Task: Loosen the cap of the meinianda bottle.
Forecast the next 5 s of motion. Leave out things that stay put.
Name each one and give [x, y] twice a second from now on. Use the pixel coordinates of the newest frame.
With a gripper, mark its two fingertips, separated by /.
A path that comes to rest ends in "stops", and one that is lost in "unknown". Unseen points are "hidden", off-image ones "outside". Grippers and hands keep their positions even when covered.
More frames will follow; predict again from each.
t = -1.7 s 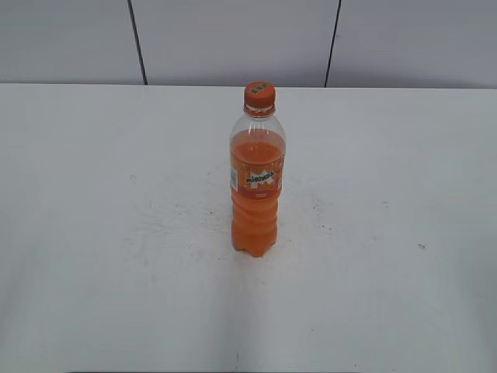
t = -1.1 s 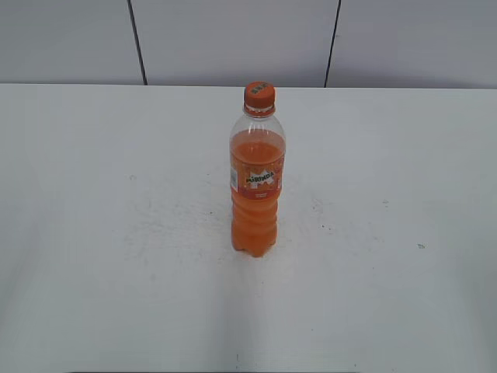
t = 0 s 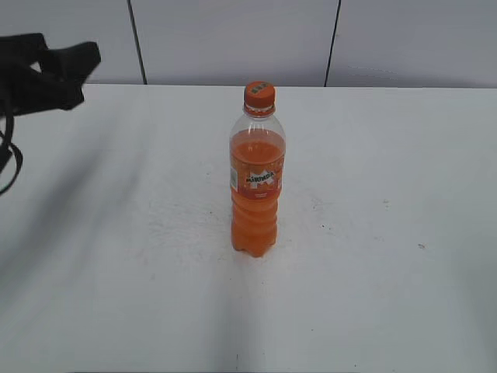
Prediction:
robot's left gripper: [50, 44]/[86, 48] [115, 114]/[137, 141] [182, 152]/[189, 192] [243, 162]/[248, 203] [280, 174]/[284, 204] [281, 178]/[284, 201] stops
robot's right gripper: outside outside outside outside outside outside outside outside outside outside [436, 45]/[479, 60]

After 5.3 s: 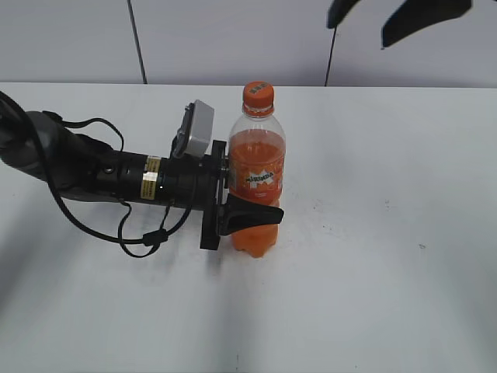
orange bottle cap: [259, 95] [259, 95] [259, 95] [259, 95] [259, 94] [259, 93] [259, 91] [260, 79] [305, 65] [404, 110] [447, 192]
robot's right gripper: [327, 25]/[372, 37] [243, 52]/[287, 60] [247, 84]/[291, 88] [243, 92]/[286, 95] [250, 98]/[276, 99] [250, 107]/[265, 94] [260, 109]/[262, 90] [264, 91]/[265, 70] [278, 63]/[293, 49] [423, 132]/[443, 128] [460, 211]/[480, 210]

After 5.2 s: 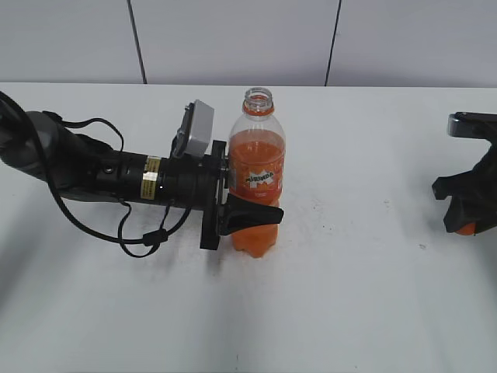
orange bottle cap: [464, 225] [458, 221] [450, 230] [447, 232] stops
robot's left gripper: [281, 179]/[284, 203] [281, 179]/[284, 203] [281, 179]/[284, 203] [281, 178]/[284, 203] [281, 176]/[284, 210] [284, 123]/[287, 162] [271, 16]/[276, 61] outside [14, 58]/[61, 57] [12, 116]/[60, 116] [28, 141]/[75, 142]
robot's right gripper: [453, 227]/[472, 227] [447, 223]/[466, 222] [441, 231]/[466, 230] [435, 226]/[471, 226] [443, 191]/[480, 191] [459, 156]/outside [476, 137]/outside outside outside outside outside

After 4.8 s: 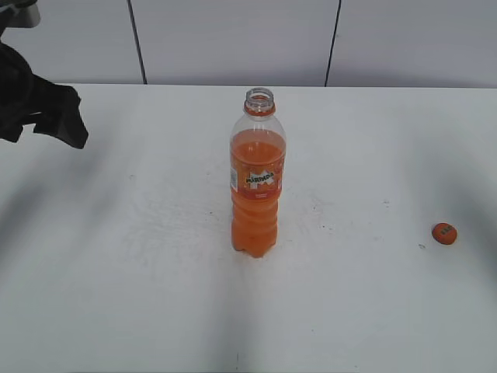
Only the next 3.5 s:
robot's left gripper: [36, 131]/[82, 132] outside/[18, 176] outside outside stops

